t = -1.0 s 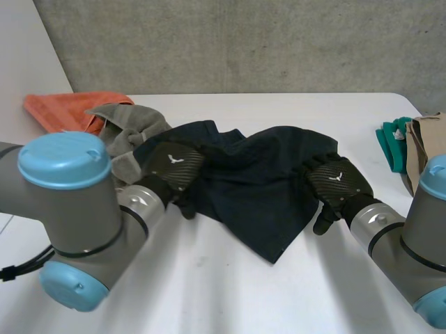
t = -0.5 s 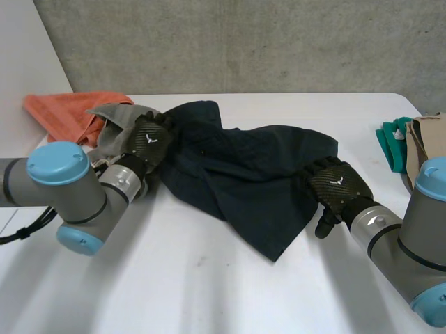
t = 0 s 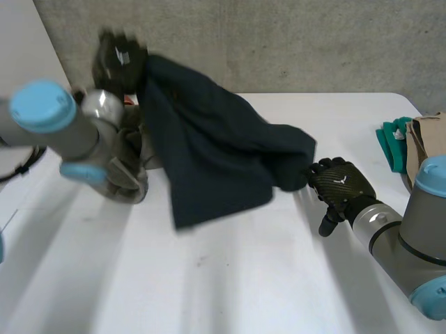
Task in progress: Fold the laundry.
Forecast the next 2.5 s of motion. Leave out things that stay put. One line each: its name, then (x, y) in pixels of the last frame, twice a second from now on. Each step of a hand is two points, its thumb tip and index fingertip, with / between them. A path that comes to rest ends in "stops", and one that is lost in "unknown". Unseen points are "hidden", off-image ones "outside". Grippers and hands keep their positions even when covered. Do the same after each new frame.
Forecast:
dark navy shorts: (215, 141) (227, 160) (240, 180) (252, 200) (254, 161) (256, 121)
left black-gloved robot hand: (139, 87)/(146, 57) (157, 152)/(168, 116) (175, 217)/(191, 174) (192, 282)/(214, 233) (170, 179)/(187, 135) (149, 76)/(160, 37)
right black-gloved robot hand: (323, 234)/(307, 179) (333, 240)/(310, 191) (343, 246)/(312, 203) (353, 253)/(315, 215) (366, 172)/(334, 141) (379, 91)/(353, 68)

